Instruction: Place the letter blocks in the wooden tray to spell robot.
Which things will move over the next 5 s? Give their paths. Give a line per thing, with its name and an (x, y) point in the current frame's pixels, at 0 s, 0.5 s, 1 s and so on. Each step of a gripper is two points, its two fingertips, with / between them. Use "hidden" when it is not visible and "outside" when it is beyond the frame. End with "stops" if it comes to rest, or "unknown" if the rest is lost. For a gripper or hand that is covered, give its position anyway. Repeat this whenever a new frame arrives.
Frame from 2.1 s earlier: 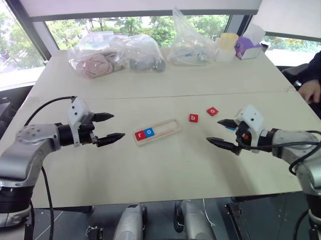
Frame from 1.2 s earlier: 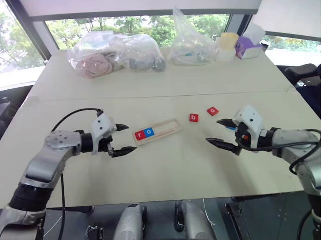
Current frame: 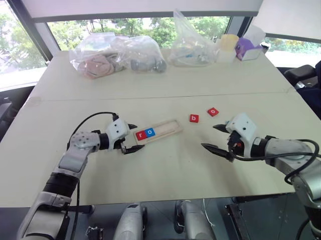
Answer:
wooden tray: (158, 132) (159, 133) (160, 134) (163, 141) (170, 157) (171, 158) (172, 158) (172, 158) (170, 158) (167, 158) (166, 158)
red letter r block: (141, 136) (142, 136) (144, 136) (146, 143) (150, 157) (151, 157) (151, 157) (151, 157) (149, 157) (146, 158) (145, 158)
blue letter o block: (150, 133) (150, 133) (152, 134) (155, 140) (160, 157) (161, 157) (162, 157) (161, 157) (160, 157) (157, 157) (156, 157)
left gripper: (138, 127)/(145, 145) (139, 127)/(147, 145) (142, 129)/(149, 146) (145, 136)/(150, 153) (151, 149)/(152, 170) (152, 149)/(154, 170) (153, 148)/(155, 170) (149, 136)/(153, 159) (145, 126)/(151, 151) stops
right gripper: (212, 127)/(201, 144) (213, 126)/(201, 143) (213, 126)/(201, 143) (212, 125)/(200, 142) (211, 125)/(199, 143) (211, 125)/(199, 142) (211, 125)/(199, 142) (201, 117)/(191, 130) (196, 112)/(186, 119) (197, 114)/(186, 117) (195, 115)/(183, 117)

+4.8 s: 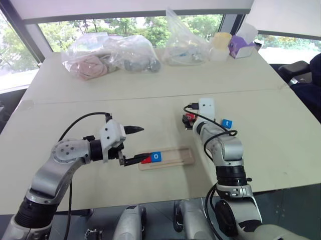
red letter b block: (190, 118) (189, 118) (197, 129) (206, 140) (212, 147) (212, 147) (212, 147) (210, 147) (205, 147) (188, 149) (176, 153)
left gripper: (144, 129)/(151, 154) (144, 127)/(152, 151) (143, 130)/(150, 154) (142, 132)/(147, 157) (141, 134)/(145, 159) (141, 134)/(145, 160) (141, 135)/(144, 161) (140, 133)/(144, 159) (141, 132)/(146, 158) (140, 135)/(144, 161) (138, 140)/(142, 167)
right gripper: (196, 115)/(183, 116) (193, 116)/(182, 118) (201, 126)/(190, 128) (210, 136)/(199, 139) (214, 139)/(202, 148) (212, 138)/(206, 153) (210, 137)/(210, 157) (208, 138)/(211, 156) (205, 141)/(207, 153) (189, 144)/(190, 154) (176, 147)/(177, 158)

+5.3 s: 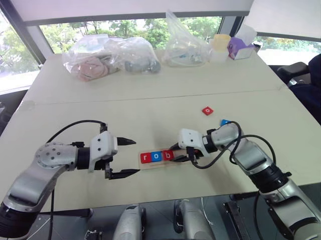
red letter o block: (208, 111) (208, 111) (208, 111) hidden hidden (208, 113) (211, 126) (216, 139) (215, 142) (215, 145) (214, 147)
left gripper: (136, 143)/(140, 170) (137, 141)/(141, 168) (138, 140)/(142, 166) (139, 139)/(144, 166) (141, 138)/(145, 165) (142, 138)/(147, 165) (143, 138)/(147, 165) (144, 138)/(148, 164) (145, 137)/(149, 163) stops
right gripper: (169, 149)/(170, 160) (168, 142)/(169, 156) (169, 124)/(169, 145) (187, 104)/(180, 121) (202, 105)/(192, 115) (210, 109)/(199, 113) (212, 122)/(202, 126) (217, 135)/(206, 137) (215, 135)/(208, 146) (214, 136)/(210, 154) (213, 137)/(214, 160)

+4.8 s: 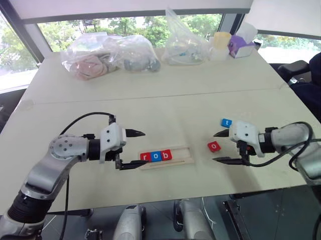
red letter o block: (214, 146) (214, 147) (213, 146) (210, 145) (189, 148) (181, 152) (179, 152) (178, 153) (178, 153) (177, 153) (176, 154)
left gripper: (145, 134)/(149, 161) (145, 136)/(149, 163) (144, 138)/(149, 165) (142, 137)/(147, 164) (142, 136)/(147, 163) (142, 141)/(147, 168) stops
right gripper: (213, 136)/(212, 159) (212, 136)/(214, 159) (210, 136)/(213, 157) (209, 140)/(211, 151) (188, 143)/(190, 154) (180, 146)/(181, 158) (178, 146)/(179, 158) (176, 143)/(178, 163) (185, 130)/(184, 149) (183, 132)/(183, 152) (180, 136)/(181, 155)

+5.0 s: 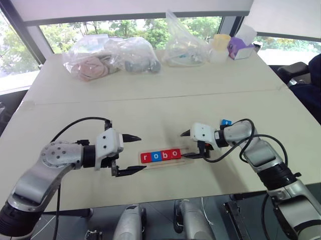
blue letter t block: (226, 124) hidden (226, 123) (226, 123) (219, 133) (209, 151) (212, 149) (212, 152) (213, 152) (213, 152) (202, 149)
left gripper: (142, 140)/(147, 166) (144, 138)/(149, 165) (147, 138)/(152, 164) stops
right gripper: (180, 136)/(181, 155) (194, 118)/(191, 137) (224, 115)/(215, 123) (229, 120)/(217, 122) (224, 131)/(214, 133) (214, 148)/(204, 152) (216, 146)/(206, 151) (220, 140)/(206, 154) (214, 140)/(209, 161) (212, 141)/(212, 163) (201, 142)/(201, 157)

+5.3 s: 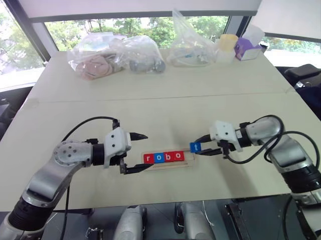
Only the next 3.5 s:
blue letter t block: (196, 147) (189, 154) stops
right gripper: (194, 142)/(195, 153) (188, 148)/(190, 160) (186, 147)/(190, 164) (185, 144)/(190, 168) (190, 138)/(191, 161) (191, 137)/(191, 159) (191, 137)/(189, 159) (200, 133)/(197, 156)

